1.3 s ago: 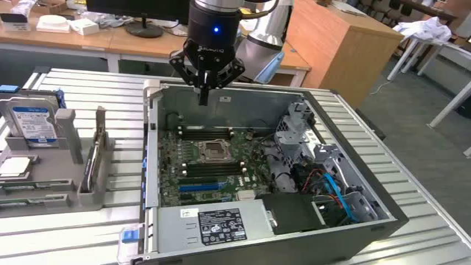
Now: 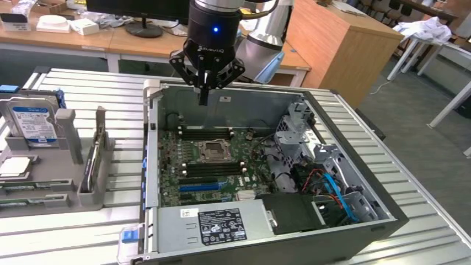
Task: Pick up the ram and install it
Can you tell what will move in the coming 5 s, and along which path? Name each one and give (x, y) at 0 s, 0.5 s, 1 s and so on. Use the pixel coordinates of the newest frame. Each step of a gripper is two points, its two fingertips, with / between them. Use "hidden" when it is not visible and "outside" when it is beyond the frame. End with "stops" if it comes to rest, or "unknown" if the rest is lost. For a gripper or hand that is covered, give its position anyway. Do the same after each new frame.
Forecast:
gripper: (202, 103)/(202, 103) (200, 103)/(200, 103) (192, 102)/(192, 102) (185, 102)/(185, 102) (181, 102)/(181, 102) (169, 101)/(169, 101) (156, 101)/(156, 101) (143, 100)/(142, 100) (129, 100)/(129, 100) (114, 100)/(114, 100) (100, 103)/(99, 103)

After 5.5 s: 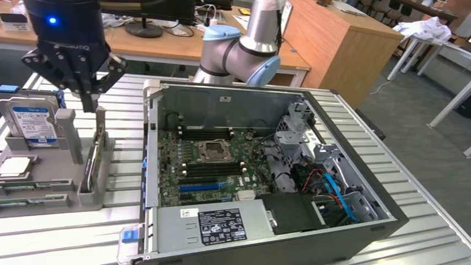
gripper: (90, 110)/(90, 110) (81, 115)/(81, 115) (67, 117)/(67, 117) (54, 117)/(54, 117) (40, 118)/(40, 118) (37, 118)/(37, 118) stops

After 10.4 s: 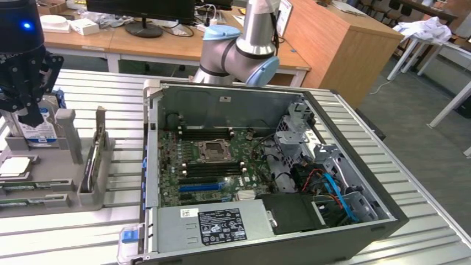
gripper: (32, 123)/(32, 123) (32, 124)/(32, 124) (32, 124)/(32, 124) (32, 125)/(32, 125) (32, 125)/(32, 125) (33, 125)/(32, 125) (32, 125)/(32, 125) (32, 125)/(32, 125) (35, 121)/(30, 130) (37, 119)/(27, 132) (28, 122)/(18, 135)

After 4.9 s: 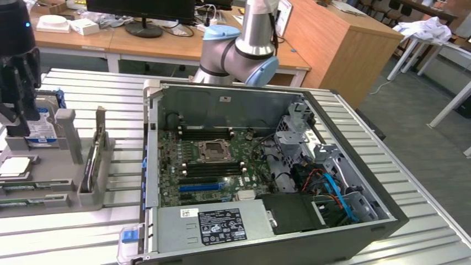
gripper: (29, 121)/(20, 135) (29, 126)/(19, 140) (30, 130)/(21, 145) (31, 136)/(22, 150) (32, 143)/(23, 158) (33, 148)/(24, 163) (36, 152)/(28, 167) (39, 155)/(31, 170) (45, 159)/(37, 174) (49, 162)/(42, 177) (50, 166)/(43, 180)

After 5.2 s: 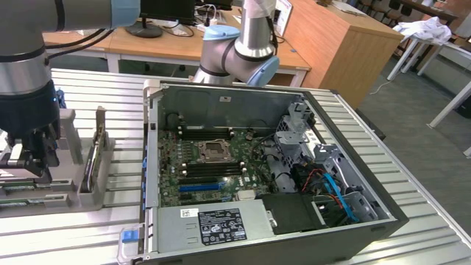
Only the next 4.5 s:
gripper: (50, 167)/(43, 182) (42, 170)/(35, 185) (39, 174)/(31, 189) (36, 177)/(29, 192) (35, 180)/(27, 195) (34, 183)/(27, 198) (34, 186)/(27, 201) (34, 189)/(27, 204) stops

